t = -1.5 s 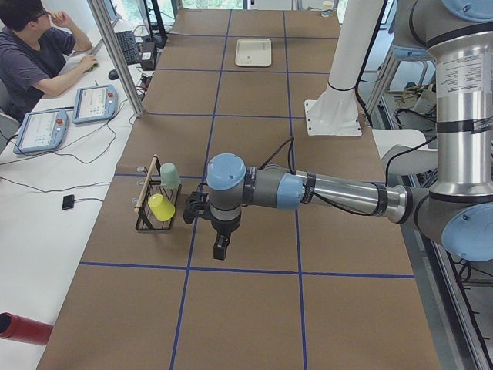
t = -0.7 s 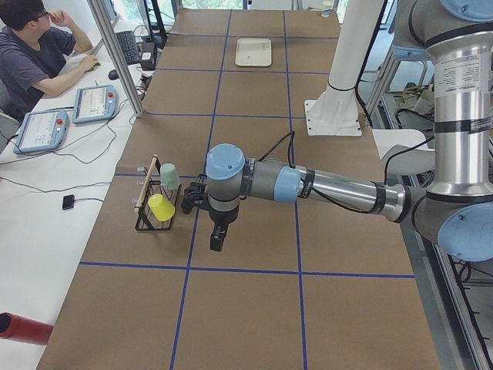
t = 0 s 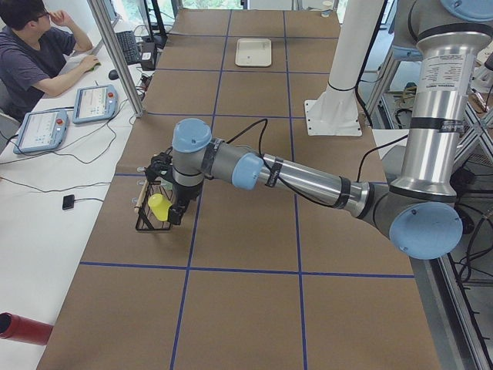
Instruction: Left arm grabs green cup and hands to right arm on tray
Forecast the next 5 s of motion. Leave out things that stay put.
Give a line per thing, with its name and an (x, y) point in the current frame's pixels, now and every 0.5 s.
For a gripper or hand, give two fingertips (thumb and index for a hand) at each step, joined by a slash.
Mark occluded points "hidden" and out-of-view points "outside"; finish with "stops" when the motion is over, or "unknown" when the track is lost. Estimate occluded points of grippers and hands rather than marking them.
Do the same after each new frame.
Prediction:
pale green cup: (170, 176) (170, 176) (170, 176) (170, 176) (170, 176) (170, 176) (170, 176) (170, 176) (170, 176) (171, 169) (173, 160)
human hand on the left: (51, 19)/(46, 13) (51, 20)/(45, 14) (51, 21)/(45, 15) (51, 22)/(44, 16) (50, 24)/(44, 19) (50, 26)/(44, 21) (49, 29)/(44, 23) stops
robot's left gripper: (178, 223)/(193, 201) (160, 212)/(177, 193) (163, 187)/(176, 169) (164, 174)/(173, 159) (167, 174)/(176, 161) (167, 177)/(175, 164) (166, 177)/(174, 166) (166, 178)/(173, 167) (167, 177)/(173, 168) (166, 173)/(173, 164) (172, 158)/(179, 150)

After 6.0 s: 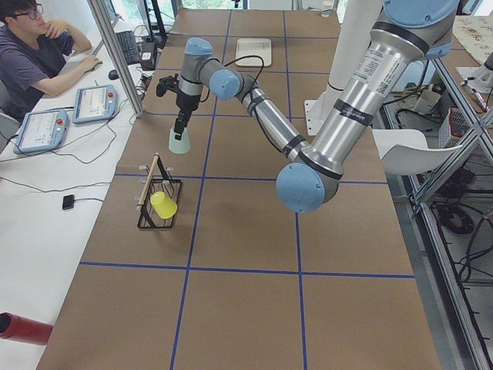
pale green cup: (180, 140) (187, 126) hidden hidden hidden hidden hidden hidden hidden hidden hidden
robot's left gripper: (178, 139)/(183, 131) (186, 130)/(188, 120) (203, 107)/(202, 95) (225, 83)/(222, 69) (246, 69)/(242, 54) (257, 53)/(253, 38) (264, 43)/(258, 29) (269, 43)/(263, 28) stops
robot's right gripper: (236, 11)/(233, 4) (231, 13)/(229, 8) (228, 18)/(228, 17) (231, 18)/(231, 22) (237, 15)/(236, 23) (243, 10)/(240, 23) (252, 7)/(250, 26) (258, 3)/(257, 24) (257, 10)/(258, 31) stops

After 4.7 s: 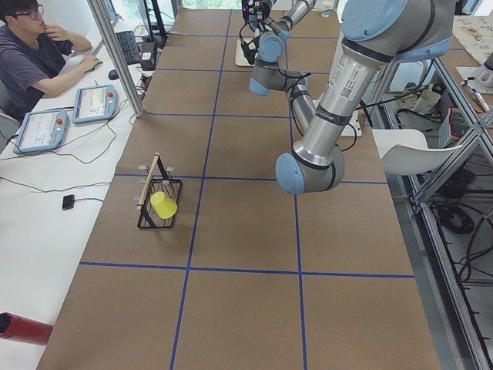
pale green cup: hidden hidden hidden hidden (253, 35) (246, 36) (235, 36) (228, 36) (230, 35) (240, 33) (249, 32)
robot's left gripper: (268, 44)/(262, 30) (268, 43)/(262, 29) (268, 43)/(262, 29) (268, 42)/(262, 28) (267, 45)/(260, 23) (258, 57)/(253, 36) (244, 80)/(241, 60) (227, 103)/(228, 86) (216, 138)/(223, 123) (207, 178)/(219, 164) (212, 229)/(223, 208)
robot's right gripper: (256, 12)/(258, 33) (258, 14)/(260, 35) (260, 19)/(261, 34) (259, 26)/(260, 30) (258, 29)/(258, 31) (246, 32)/(246, 33) (229, 36)/(229, 37) (222, 40)/(222, 40) (230, 37)/(230, 37) (242, 34)/(242, 34) (249, 35)/(249, 35)

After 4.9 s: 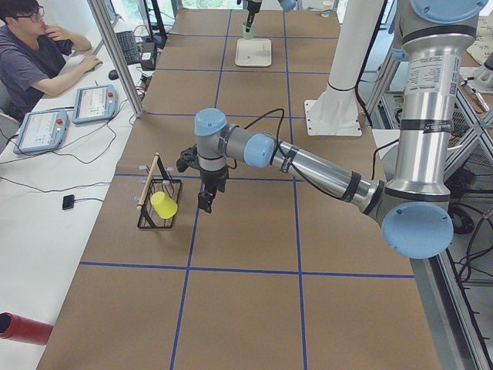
pale green cup: (248, 31) (251, 36) (252, 41) (253, 46) stops
robot's left gripper: (209, 213)/(221, 194) (223, 253)/(230, 227) (228, 254)/(234, 227) (228, 254)/(233, 227) (230, 258)/(235, 231) (231, 258)/(236, 231) (234, 261)/(238, 234) (236, 263)/(240, 235) stops
robot's right gripper: (247, 34)/(247, 34) (251, 40)/(251, 40) (253, 46)/(253, 44) (251, 46)/(252, 38) (246, 33)/(246, 24) (246, 14)/(243, 6) (253, 6)/outside stops

